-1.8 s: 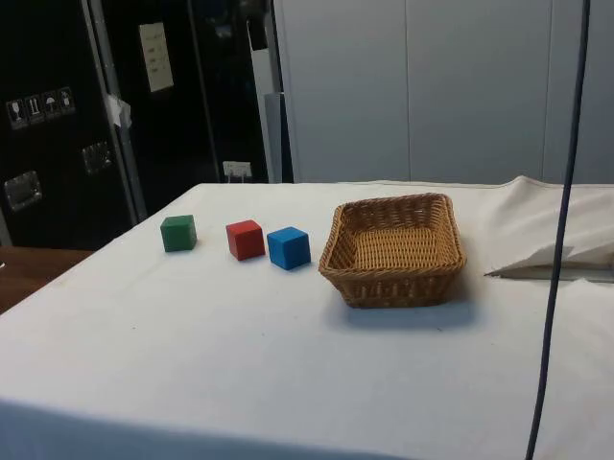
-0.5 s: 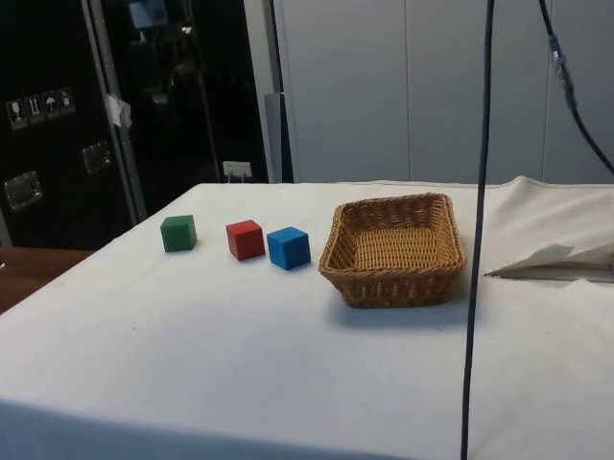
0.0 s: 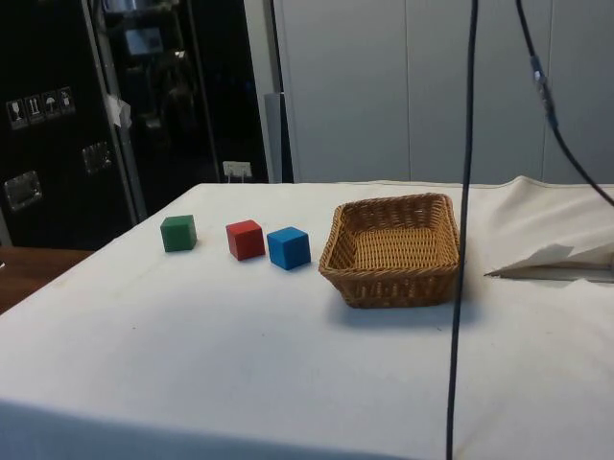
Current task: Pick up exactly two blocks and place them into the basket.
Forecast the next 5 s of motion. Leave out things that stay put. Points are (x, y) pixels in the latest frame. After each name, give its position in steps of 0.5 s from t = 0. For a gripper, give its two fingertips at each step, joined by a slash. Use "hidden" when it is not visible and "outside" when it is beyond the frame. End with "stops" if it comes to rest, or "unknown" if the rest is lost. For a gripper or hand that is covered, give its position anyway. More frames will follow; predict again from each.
green cube: (178, 233) (178, 233) (178, 233) (178, 233) (178, 233) (178, 233) (178, 233) (178, 233) (178, 234) (174, 213) (173, 199)
robot gripper: (159, 146)/(184, 130) (150, 172)/(174, 154) (143, 194)/(166, 175) (144, 211)/(165, 191) (151, 225)/(171, 203) (158, 231)/(175, 209) (164, 237)/(179, 215) (167, 239)/(180, 219) (168, 239)/(179, 223) (163, 217)/(175, 203) (161, 202)/(175, 188)

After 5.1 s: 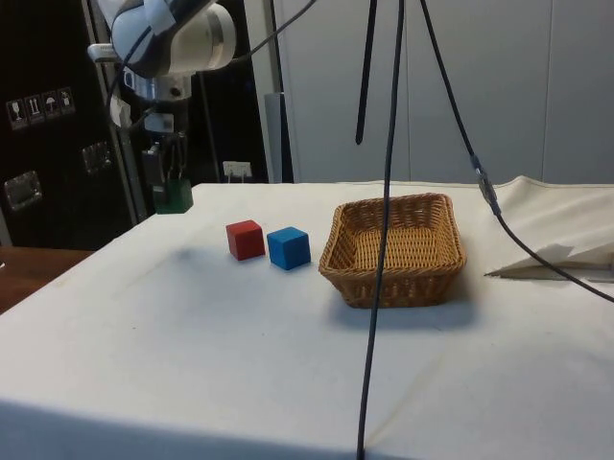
green cube: (173, 196) (183, 195) (201, 189) (218, 183) (236, 177) (234, 167) (233, 161) (235, 163) (263, 165) (296, 165) (332, 177)
robot gripper: (161, 199)/(176, 186) (171, 197)/(187, 184) (189, 191)/(205, 178) (208, 185)/(222, 172) (226, 179)/(240, 167) (225, 168)/(239, 157) (223, 161)/(238, 150) (225, 163)/(239, 152) (255, 166)/(267, 154) (292, 166)/(298, 154) (329, 179)/(333, 166)

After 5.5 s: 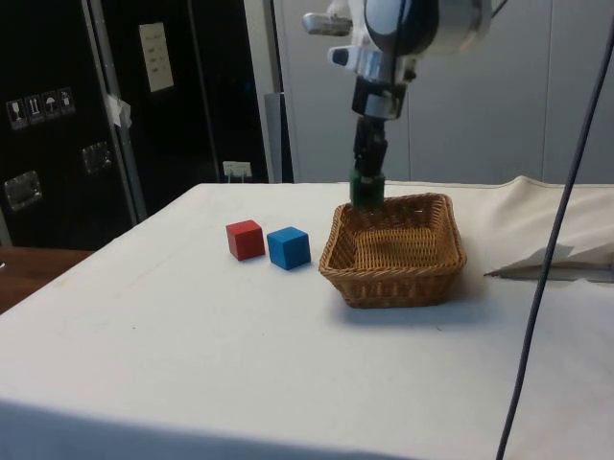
green cube: (367, 189) (385, 201) (402, 213) (397, 226) stops
robot gripper: (366, 193)/(367, 178) (384, 205)/(382, 190) (401, 218)/(397, 202) (403, 221)/(391, 200) (388, 211)/(379, 192) (367, 205)/(361, 187) (345, 201)/(340, 184) (330, 207)/(328, 189) (314, 216)/(316, 197) (296, 224)/(303, 203) (288, 228)/(299, 207)

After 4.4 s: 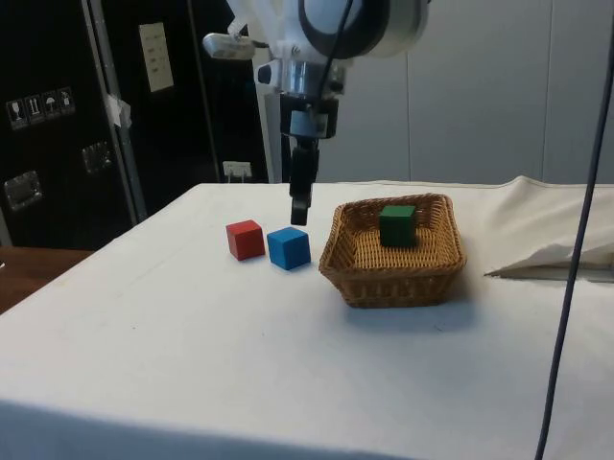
blue cube: (289, 248) (289, 248) (289, 248) (289, 248) (289, 248) (289, 248) (290, 249) (291, 244) (290, 219) (301, 197) (316, 181)
robot gripper: (298, 223)/(304, 202) (289, 225)/(299, 205) (285, 237)/(297, 215) (281, 241)/(297, 219) (278, 246)/(296, 223) (276, 251)/(296, 228) (276, 254)/(294, 234) (276, 247)/(292, 232) (274, 222)/(291, 208) (285, 198)/(302, 185) (300, 180)/(317, 169)

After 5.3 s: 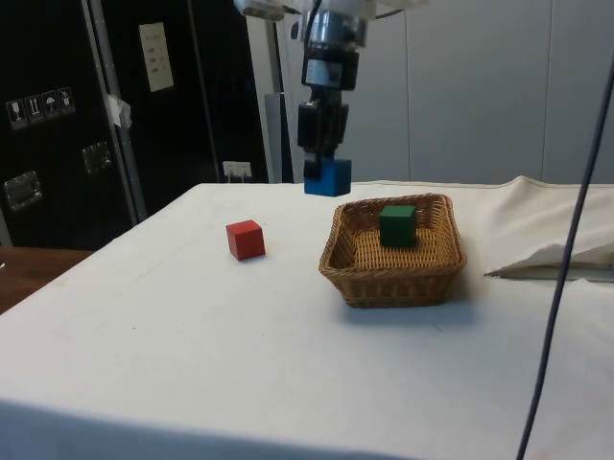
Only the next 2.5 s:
blue cube: (327, 177) (350, 202) (366, 236) (368, 255) (365, 267) (365, 268)
robot gripper: (312, 176)/(328, 166) (334, 203)/(348, 191) (351, 238)/(364, 222) (354, 265)/(365, 239) (348, 273)/(359, 245) (346, 268)/(357, 240)

